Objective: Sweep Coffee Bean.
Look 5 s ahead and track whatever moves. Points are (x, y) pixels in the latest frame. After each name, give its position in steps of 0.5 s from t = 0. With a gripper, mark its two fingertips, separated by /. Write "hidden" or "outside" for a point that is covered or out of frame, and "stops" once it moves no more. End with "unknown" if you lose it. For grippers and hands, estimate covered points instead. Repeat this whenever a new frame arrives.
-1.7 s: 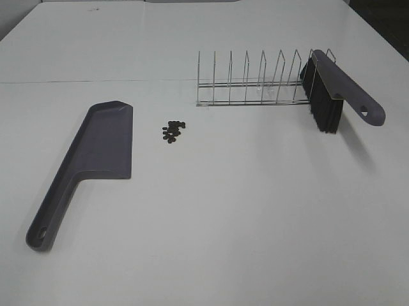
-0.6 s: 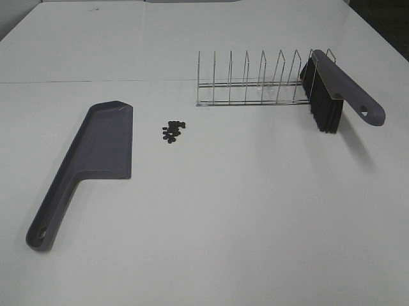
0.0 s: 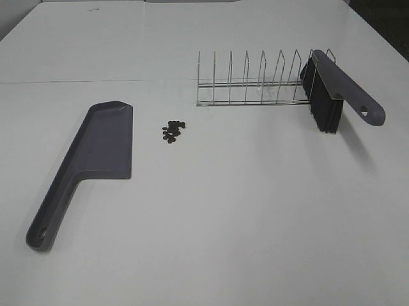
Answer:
left gripper: outside outside outside outside outside outside outside outside (0, 175)/(36, 174) (6, 190)/(50, 190) (23, 199)/(65, 200)

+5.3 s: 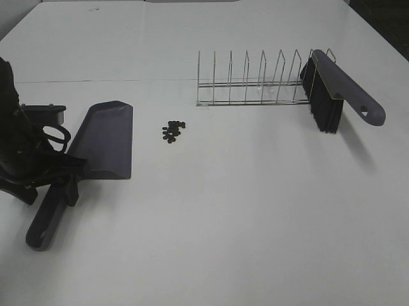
left gripper: (31, 205)/(72, 206) (41, 207)/(68, 208) (37, 207)/(73, 209) (40, 207)/(66, 210) (39, 203)/(63, 206) stops
right gripper: outside outside outside outside outside outside outside (385, 54)/(408, 55) (347, 44)/(396, 42) (330, 52)/(381, 48) (329, 72)/(366, 68)

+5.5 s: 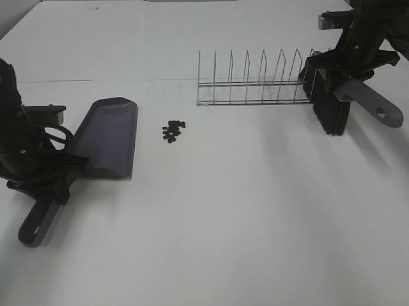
grey dustpan: (88, 157) (93, 159) (99, 160) stops
grey brush with black bristles: (344, 94) (344, 76) (345, 58) (311, 90) (266, 132) (228, 140) (189, 133) (170, 109) (222, 44) (353, 30) (374, 50)
pile of coffee beans: (173, 131) (173, 131) (173, 131) (173, 131) (173, 131) (170, 132) (149, 139) (105, 154) (96, 157) stops
left gripper: (40, 201)/(64, 204) (46, 203)/(70, 205) (52, 204)/(76, 207) stops
right gripper: (328, 94)/(351, 88) (329, 76)/(354, 69) (331, 58)/(357, 50) (291, 91)/(316, 84) (243, 134)/(263, 126) (204, 141)/(224, 133) (165, 134)/(186, 126) (146, 112)/(168, 103) (197, 43)/(221, 34) (336, 29)/(362, 21) (359, 50)/(385, 42)

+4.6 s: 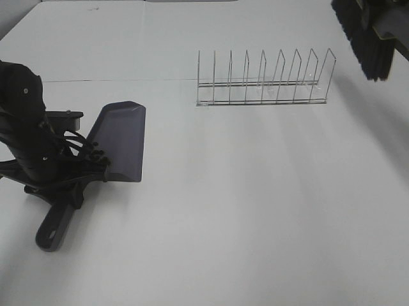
grey dustpan: (98, 163) (99, 162) (99, 162) (99, 162) (99, 162) (100, 161) (123, 160) stops
grey brush with black bristles: (381, 29) (372, 55) (364, 82) (355, 101) (344, 90) (340, 92) stops
pile of coffee beans: (96, 157) (97, 157) (97, 156) (97, 156) (97, 156) (98, 156) (122, 157) (123, 160) stops
left gripper: (54, 206)/(77, 209) (54, 206)/(78, 209) (54, 205)/(78, 209) (54, 205)/(79, 208) (54, 205)/(79, 208) (55, 204)/(80, 207) (80, 205)/(106, 207) (75, 197)/(116, 198) (58, 165)/(114, 166) outside outside
right gripper: (366, 29)/(392, 20) (357, 55)/(383, 47) (348, 81)/(373, 74) (339, 100)/(363, 94) (327, 89)/(351, 84) (322, 80)/(368, 78) (321, 68)/(375, 63) (321, 55)/(378, 51) (324, 43)/(384, 42) outside outside

